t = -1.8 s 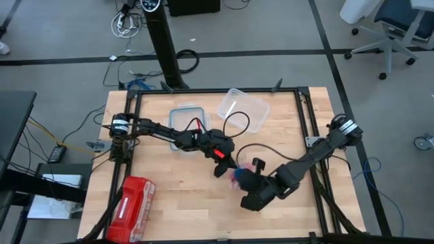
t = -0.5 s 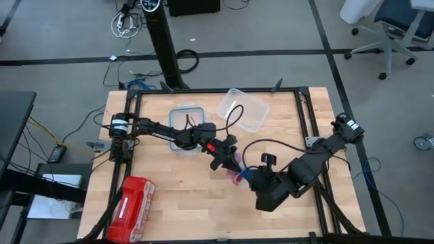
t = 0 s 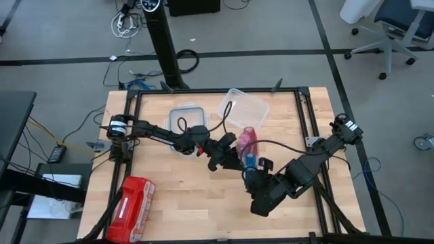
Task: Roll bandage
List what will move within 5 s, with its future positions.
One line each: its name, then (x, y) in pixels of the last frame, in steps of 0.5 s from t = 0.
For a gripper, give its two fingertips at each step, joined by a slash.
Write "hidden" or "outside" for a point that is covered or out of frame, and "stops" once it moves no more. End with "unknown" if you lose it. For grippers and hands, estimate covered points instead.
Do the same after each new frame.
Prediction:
blue and pink bandage: (248, 150) (248, 185) (254, 186) (256, 185) (257, 183) (256, 182) (261, 186) (260, 187) (259, 186) (259, 180) (257, 176)
robot's left gripper: (246, 171)/(246, 171) (245, 180)/(245, 180) (244, 176)/(244, 176) (246, 175)/(246, 175) (247, 173)/(247, 173) (248, 172)/(248, 172) (246, 175)/(246, 175) (245, 177)/(245, 177) (244, 179)/(243, 179) (244, 172)/(244, 172) (245, 167)/(245, 167)
robot's right gripper: (247, 190)/(249, 182) (251, 182)/(253, 175) (262, 169)/(264, 164) (275, 190)/(277, 185) (268, 195)/(271, 189) (261, 188)/(263, 182) (270, 189)/(270, 188) (272, 193)/(272, 192) (272, 186)/(272, 185) (273, 182)/(274, 182) (277, 175)/(277, 174)

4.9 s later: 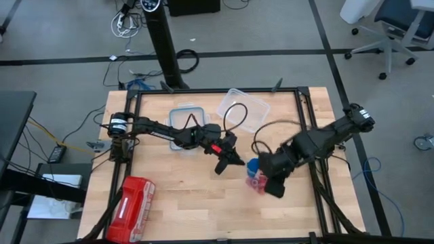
blue and pink bandage: (257, 177) (257, 174) (256, 171) (255, 173) (253, 171) stops
robot's right gripper: (272, 183)/(272, 182) (268, 178)/(269, 177) (260, 171)/(260, 170) (267, 177)/(267, 176) (261, 172)/(261, 171) (266, 173)/(266, 173) (268, 177)/(268, 177) (276, 177)/(279, 170) (259, 174)/(262, 167) (260, 174)/(263, 167) (264, 173)/(266, 164)

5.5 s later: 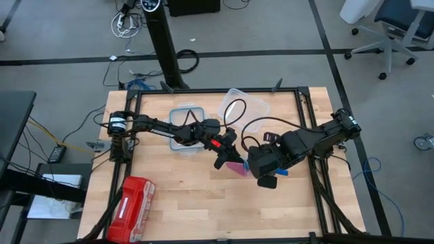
robot's right gripper: (260, 167)/(261, 158) (262, 170)/(263, 159) (266, 175)/(267, 162) (267, 174)/(267, 166) (265, 175)/(267, 168) (257, 171)/(259, 164) (252, 172)/(253, 165) (254, 178)/(256, 170) (260, 181)/(262, 174) (259, 184)/(261, 177) (259, 181)/(263, 173)

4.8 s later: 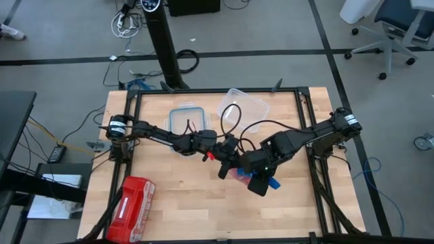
robot's right gripper: (257, 184)/(261, 177) (257, 184)/(260, 178) (262, 183)/(265, 179) (266, 185)/(270, 180) (264, 182)/(268, 177) (257, 181)/(261, 176) (258, 186)/(261, 181) (261, 193)/(264, 185) (260, 192)/(264, 183) (269, 189)/(274, 180) (275, 196)/(281, 188)

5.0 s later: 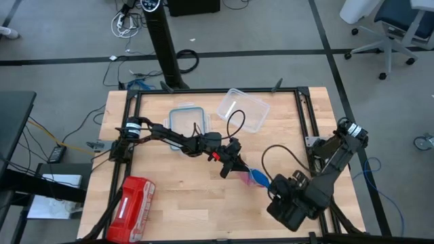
blue and pink bandage: (256, 179) (255, 180) (254, 179) (254, 179) (254, 181) (257, 188) (258, 189) (256, 186) (255, 186) (254, 184) (253, 183)
robot's right gripper: (275, 197)/(281, 189) (271, 190)/(277, 183) (268, 186)/(275, 180) (263, 187)/(268, 181) (264, 189)/(265, 188) (266, 196)/(266, 195) (268, 197)/(268, 197) (264, 194)/(264, 194) (267, 192)/(267, 192) (267, 191)/(267, 190) (263, 189)/(263, 189)

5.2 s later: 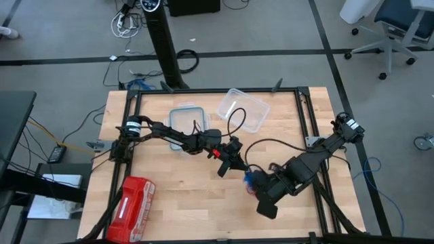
blue and pink bandage: (252, 182) (252, 180) (252, 178) hidden (252, 175) (249, 175) (246, 174) (242, 174) (246, 175) (249, 176) (246, 174)
robot's right gripper: (263, 195)/(263, 194) (263, 195)/(263, 195) (264, 191)/(264, 190) (258, 188)/(258, 187) (259, 184)/(260, 184) (265, 186)/(267, 184) (259, 192)/(259, 191) (253, 177)/(253, 176) (263, 184)/(263, 184) (269, 182)/(270, 180) (261, 180)/(264, 174)

